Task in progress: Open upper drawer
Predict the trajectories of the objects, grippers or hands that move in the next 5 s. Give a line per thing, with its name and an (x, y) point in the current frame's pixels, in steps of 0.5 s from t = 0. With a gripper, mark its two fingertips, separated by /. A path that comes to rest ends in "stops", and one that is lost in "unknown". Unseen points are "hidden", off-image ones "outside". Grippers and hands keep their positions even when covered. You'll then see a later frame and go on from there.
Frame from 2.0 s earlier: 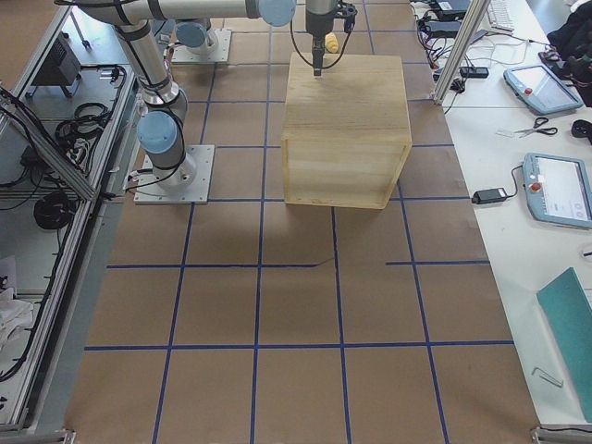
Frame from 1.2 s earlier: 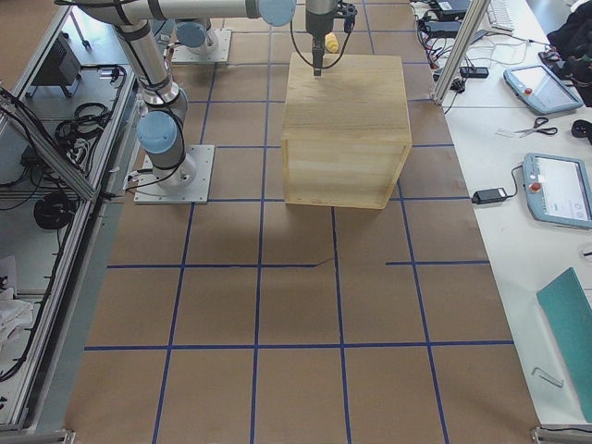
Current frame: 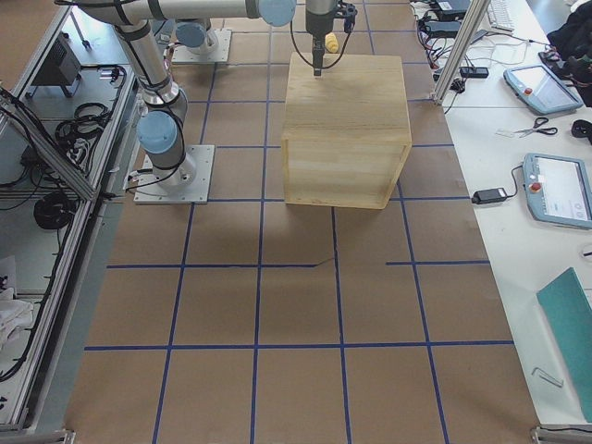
robot's left gripper: outside outside outside/(332, 2) (330, 15)/(337, 25) (333, 34)/(340, 44) (334, 49)/(342, 58) (332, 56)/(340, 65) (331, 59)/(339, 68) stops

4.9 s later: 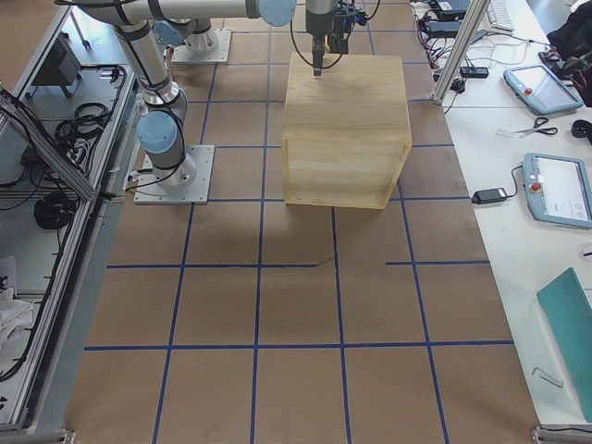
wooden upper drawer: hidden (345, 99) (345, 98) (345, 95) (345, 92) (345, 89) (345, 86) (345, 83) (345, 80) stops
robot's left gripper: (332, 62)/(339, 72) (334, 58)/(341, 69) (335, 56)/(342, 67) (336, 53)/(342, 65) (337, 50)/(344, 62) (337, 49)/(343, 61) (337, 45)/(343, 57) (339, 41)/(344, 54) (338, 39)/(344, 52) stops

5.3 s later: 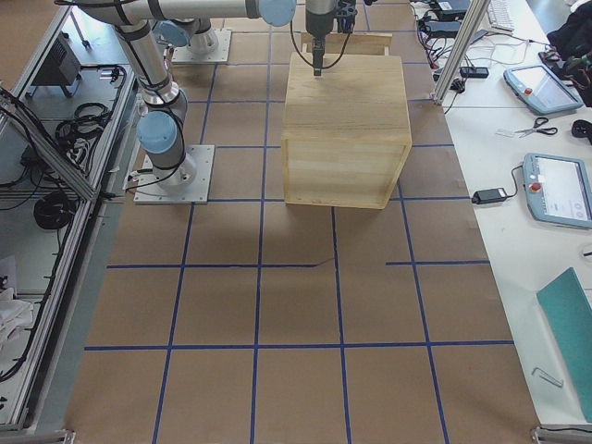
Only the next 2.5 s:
robot's left gripper: (339, 34)/(344, 47) (337, 31)/(343, 44) (337, 25)/(342, 37) (339, 4)/(343, 16) outside outside

